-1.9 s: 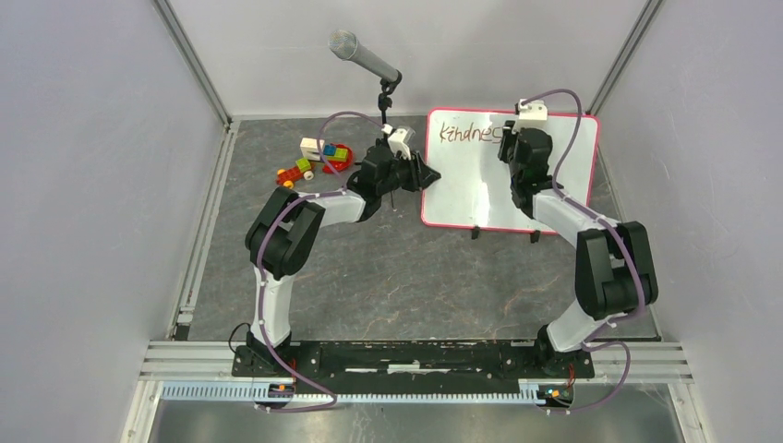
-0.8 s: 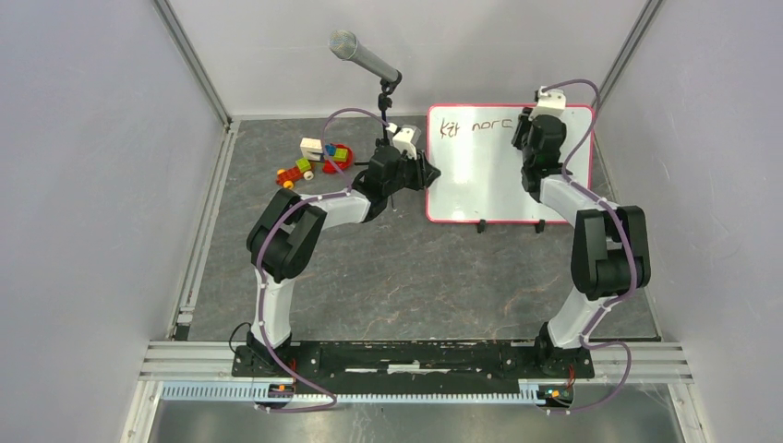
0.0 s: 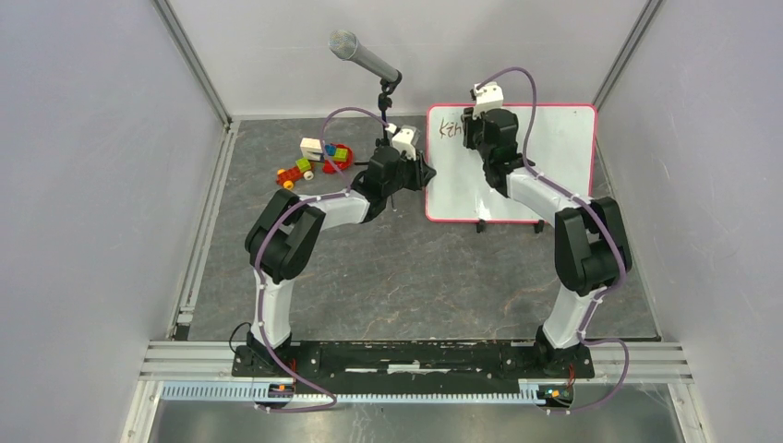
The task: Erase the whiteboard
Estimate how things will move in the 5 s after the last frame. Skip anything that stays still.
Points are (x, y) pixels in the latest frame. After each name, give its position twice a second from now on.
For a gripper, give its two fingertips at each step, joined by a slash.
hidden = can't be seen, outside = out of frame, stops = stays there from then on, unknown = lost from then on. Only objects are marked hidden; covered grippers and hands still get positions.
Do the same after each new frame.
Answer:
robot's right gripper: (468, 123)/(477, 122) (497, 116)/(506, 115) (494, 115)/(516, 111) (501, 114)/(510, 113) (466, 120)/(473, 118) (477, 121)/(485, 119) (518, 124)/(526, 124) (449, 129)/(457, 126) (493, 129)/(500, 128) (453, 129)/(460, 127) (443, 134)/(450, 131)

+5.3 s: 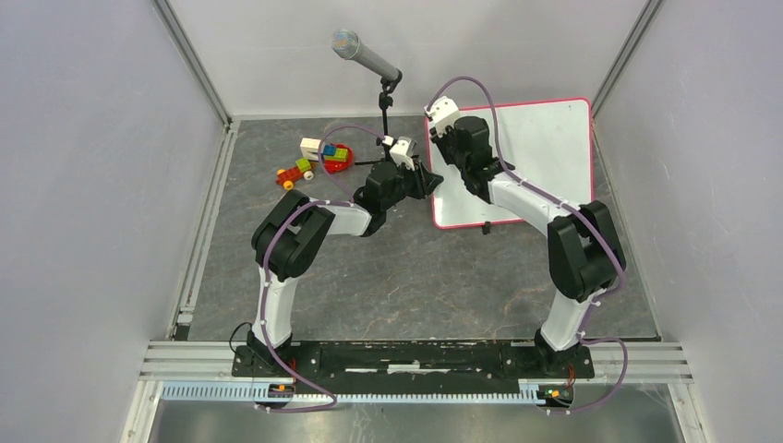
robot's left gripper: (434, 175)/(440, 176) (434, 175)/(440, 176) (433, 173)/(438, 174) (431, 171)/(435, 172) (429, 170)/(433, 171) (438, 170)/(444, 172) (439, 170)/(445, 171) (438, 170)/(444, 171) (437, 170)/(443, 172) (437, 170)/(443, 172) (407, 177)/(425, 182)
robot's right gripper: (441, 141)/(448, 137) (444, 147)/(450, 143) (447, 121)/(455, 119) (481, 124)/(488, 122) (447, 134)/(454, 131) (449, 123)/(456, 120) (443, 126)/(449, 123) (457, 123)/(464, 121) (439, 140)/(445, 137) (511, 153)/(518, 153) (490, 194)/(497, 193)

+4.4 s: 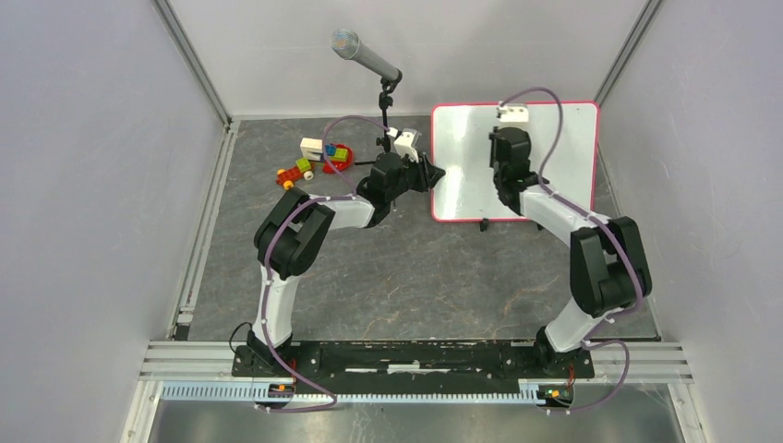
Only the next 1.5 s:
robot's left gripper: (437, 170)/(443, 172) (413, 180)/(429, 185) (361, 205)/(383, 206) (337, 212)/(357, 212)
robot's right gripper: (500, 146)/(507, 146) (500, 175)/(508, 174) (430, 278)/(437, 271) (417, 295)/(439, 267)

